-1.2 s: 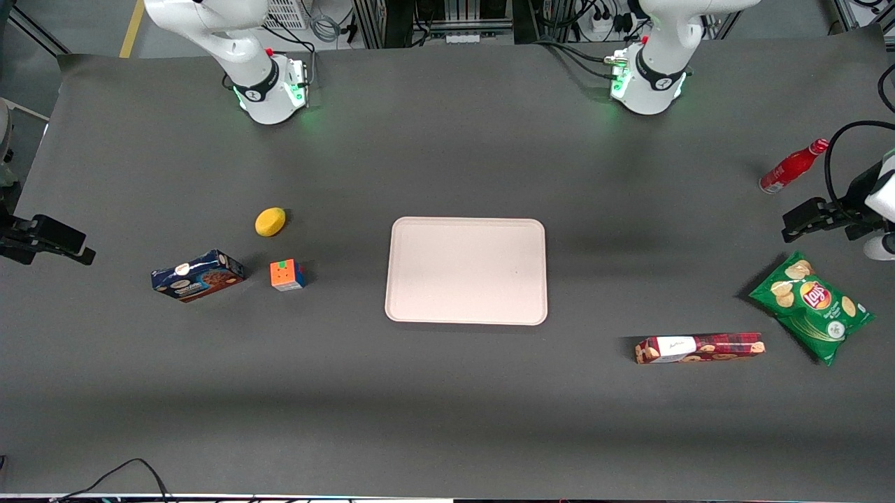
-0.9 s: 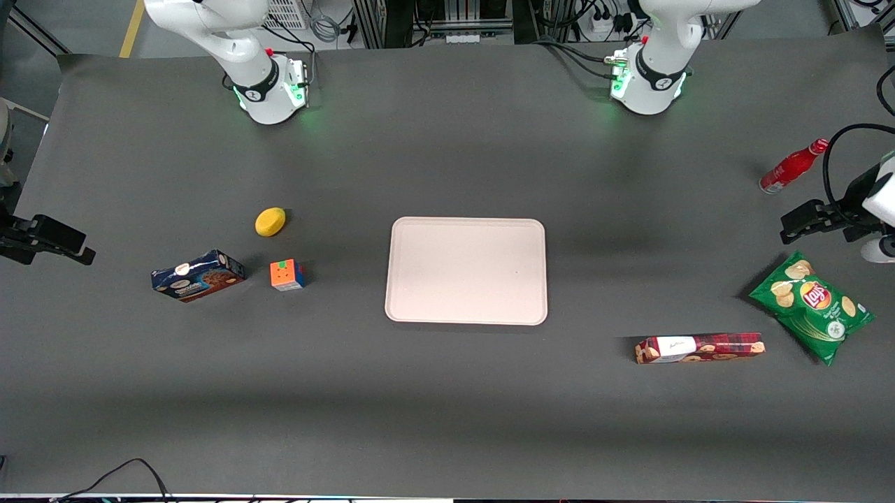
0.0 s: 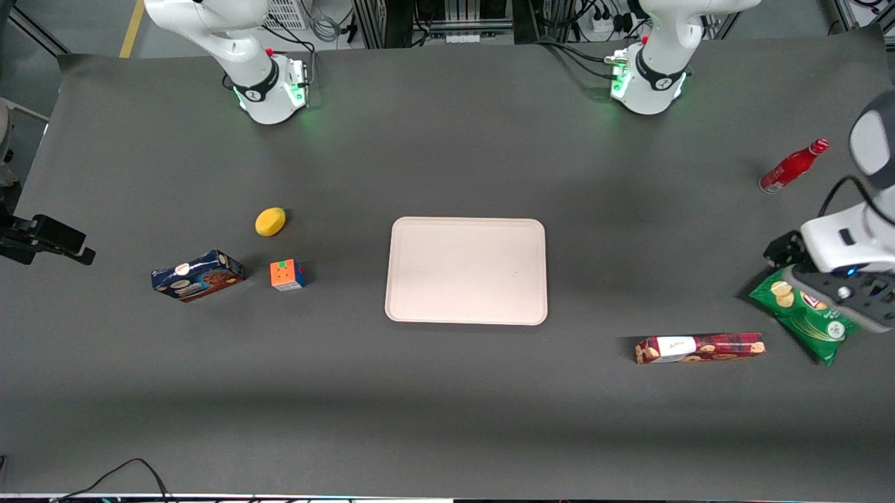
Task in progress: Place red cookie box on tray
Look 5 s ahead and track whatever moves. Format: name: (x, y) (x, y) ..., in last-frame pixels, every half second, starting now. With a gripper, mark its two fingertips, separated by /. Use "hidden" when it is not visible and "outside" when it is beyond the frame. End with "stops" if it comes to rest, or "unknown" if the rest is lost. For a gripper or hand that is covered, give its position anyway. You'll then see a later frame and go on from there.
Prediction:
red cookie box: (699, 348) (699, 348) (699, 348) (699, 348) (696, 341) (694, 335) (691, 328) (612, 294) (557, 272) (543, 259) (533, 256)
gripper: (772, 270)/(827, 299) (748, 299)/(778, 341) (723, 325)/(745, 366) (701, 331)/(719, 370) (694, 338)/(703, 359) (695, 345)/(700, 353) (685, 322)/(691, 326) (598, 291)/(605, 293) (548, 267)/(555, 268) (536, 256)/(543, 257) (528, 253)/(534, 254)

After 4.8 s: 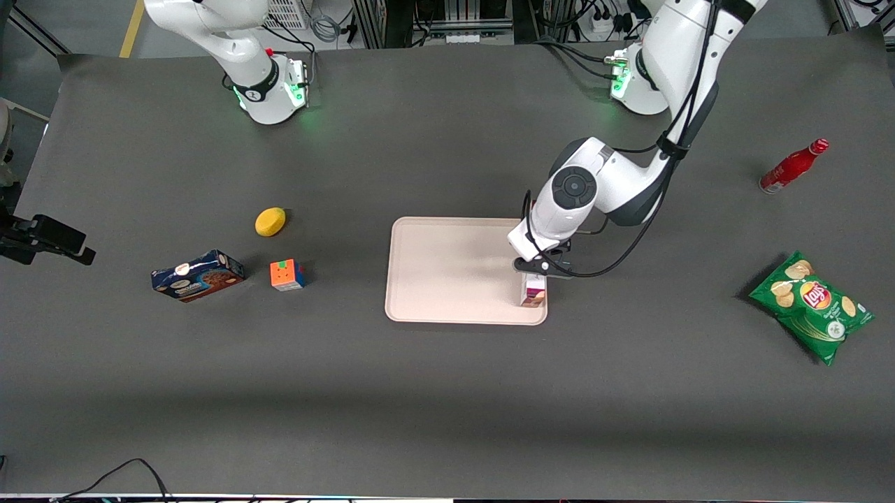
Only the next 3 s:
gripper: (529, 252)/(536, 253) (526, 256)/(532, 257) (524, 260)/(531, 261) (519, 271)/(553, 274) (630, 300)/(675, 308) (724, 275)/(778, 284) (760, 228)/(819, 236)

